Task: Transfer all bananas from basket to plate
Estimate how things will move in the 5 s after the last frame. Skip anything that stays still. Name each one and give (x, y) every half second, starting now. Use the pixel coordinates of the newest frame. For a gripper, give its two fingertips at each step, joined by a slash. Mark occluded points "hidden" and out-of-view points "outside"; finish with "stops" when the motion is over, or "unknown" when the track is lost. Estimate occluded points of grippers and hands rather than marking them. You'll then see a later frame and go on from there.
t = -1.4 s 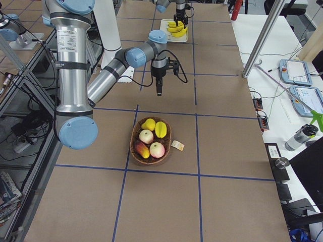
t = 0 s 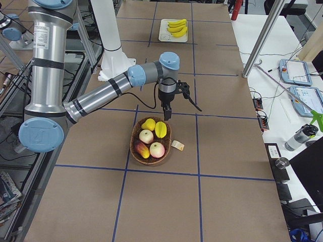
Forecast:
robot's right gripper: (163, 107)/(166, 120) (158, 136)/(163, 152) (150, 155)/(152, 173) (157, 170)/(157, 189) (164, 172)/(164, 191) (164, 170)/(164, 190) (164, 170)/(164, 190) (167, 166)/(166, 185) stops

